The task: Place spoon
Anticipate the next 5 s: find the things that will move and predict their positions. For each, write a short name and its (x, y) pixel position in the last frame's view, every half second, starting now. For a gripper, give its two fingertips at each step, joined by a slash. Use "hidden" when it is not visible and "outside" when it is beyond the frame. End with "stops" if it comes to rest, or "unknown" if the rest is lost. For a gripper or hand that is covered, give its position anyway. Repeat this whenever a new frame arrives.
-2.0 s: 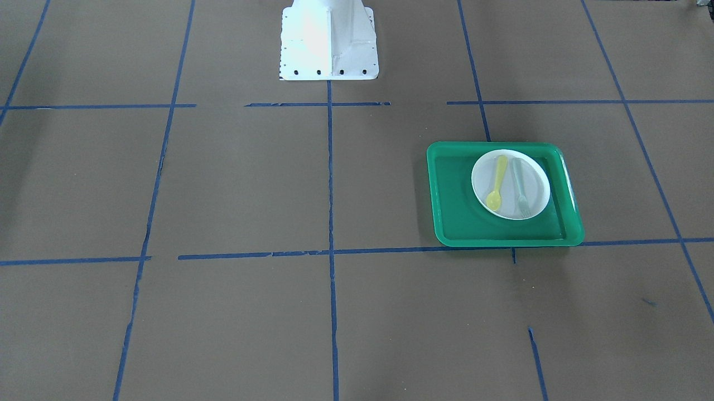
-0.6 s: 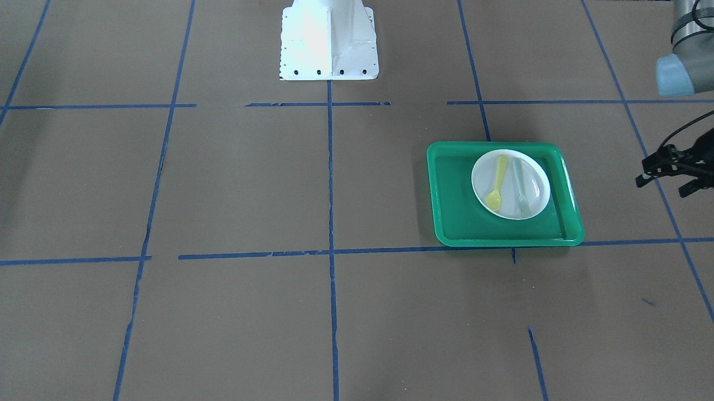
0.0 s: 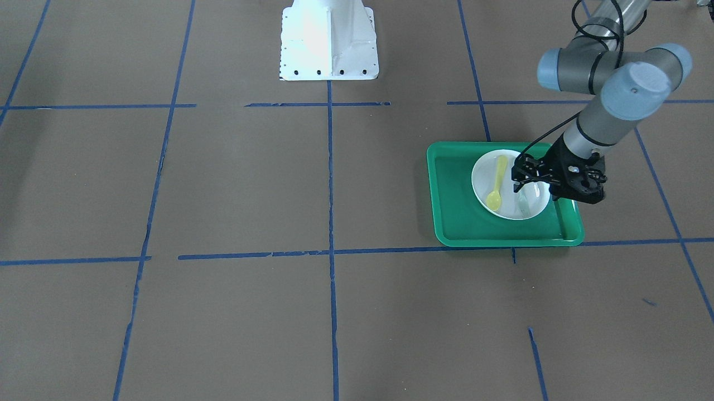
yellow plastic spoon: (498, 185) (498, 185) (498, 185) (498, 185) (498, 185) (498, 185) (498, 185) (491, 180) (483, 176) (469, 182) (456, 188)
robot's left gripper: (554, 202)/(517, 193) (524, 198)/(493, 190) (515, 196)/(487, 188) (513, 196)/(487, 189) (511, 197)/(489, 191) (506, 196)/(491, 192) (502, 194)/(492, 191) (499, 193)/(492, 191) (480, 182)/(474, 180) (462, 186)/(456, 185) (454, 195)/(448, 194)

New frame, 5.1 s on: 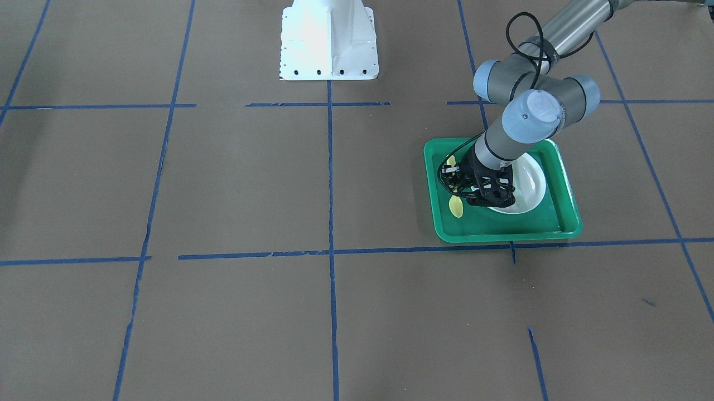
robot's left gripper: (454, 195)/(448, 194) (453, 195)/(447, 194) (453, 194)/(446, 194) (468, 197)/(446, 196) (552, 213)/(513, 211) (683, 201)/(636, 198) outside outside outside outside outside

